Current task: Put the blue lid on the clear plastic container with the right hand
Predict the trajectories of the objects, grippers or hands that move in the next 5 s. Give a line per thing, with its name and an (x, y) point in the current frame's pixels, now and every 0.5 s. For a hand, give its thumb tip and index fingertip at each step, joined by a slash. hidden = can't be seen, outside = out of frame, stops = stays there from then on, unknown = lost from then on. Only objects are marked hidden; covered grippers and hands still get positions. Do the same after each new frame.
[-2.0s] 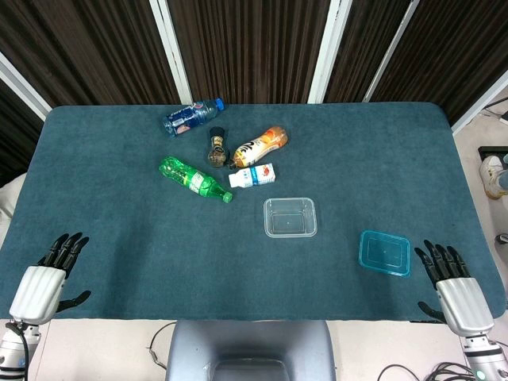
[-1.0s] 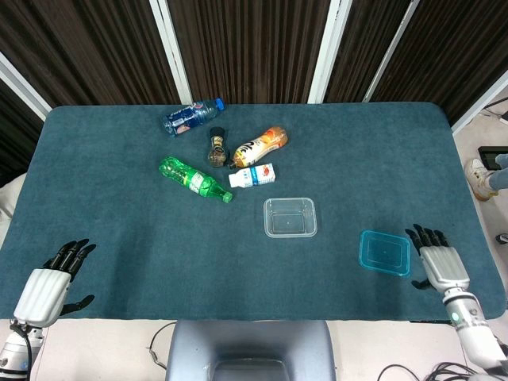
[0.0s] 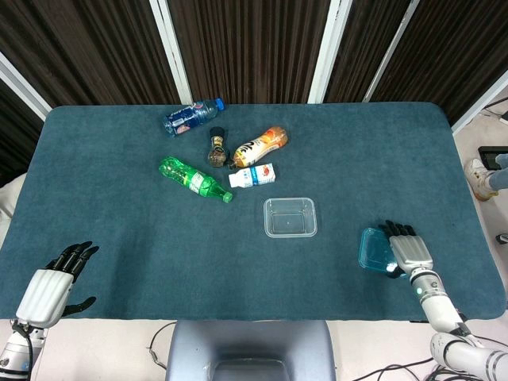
blue plastic lid: (385, 252) (382, 250) (364, 241) (328, 223) (295, 217) (286, 216) stops
left robot hand: (95, 298)/(98, 248) (96, 298)/(99, 248) (97, 299)/(100, 248) (98, 299)/(102, 249) (99, 300)/(105, 250) (100, 300)/(106, 250) (101, 300)/(107, 250) (102, 301)/(108, 252) (103, 302)/(110, 252) stops
right robot hand: (387, 274)/(379, 225) (384, 273)/(375, 224) (363, 264)/(354, 213) (329, 246)/(313, 196) (298, 239)/(280, 192) (288, 238)/(270, 191) (290, 238)/(273, 190) (292, 238)/(276, 190) (295, 236)/(278, 190) (297, 237)/(279, 192) (292, 225)/(279, 202)

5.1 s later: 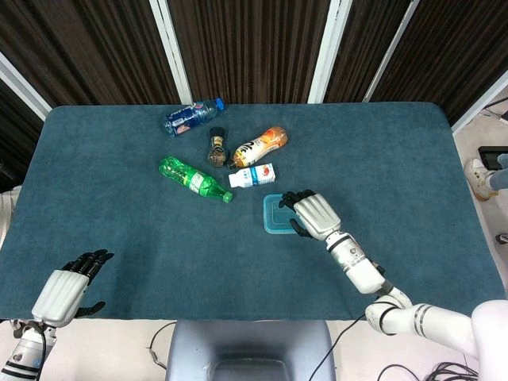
right robot hand: (291, 220)/(279, 206) (290, 221)/(279, 206) (290, 221)/(279, 207) (292, 221)/(281, 207) (295, 222)/(283, 206) (295, 222)/(283, 206) (285, 221)/(272, 204) (274, 220)/(261, 205) (274, 220)/(261, 206) (275, 222)/(261, 207) (275, 233)/(260, 217)

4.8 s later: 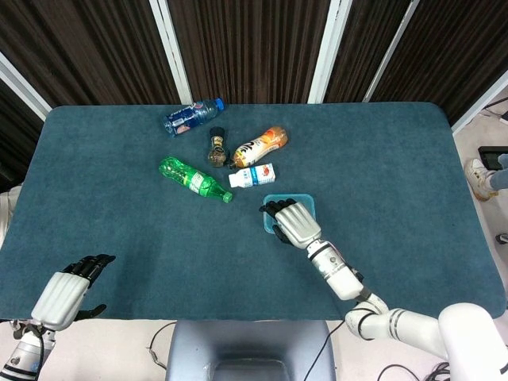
right robot hand: (274, 226)/(260, 210) (276, 239)/(260, 223) (276, 241)/(261, 226) (279, 240)/(263, 225) (281, 239)/(266, 223) (279, 239)/(264, 224) (277, 240)/(262, 224) (275, 240)/(260, 225) (276, 241)/(261, 225) (281, 240)/(265, 224) (331, 249)/(317, 216)

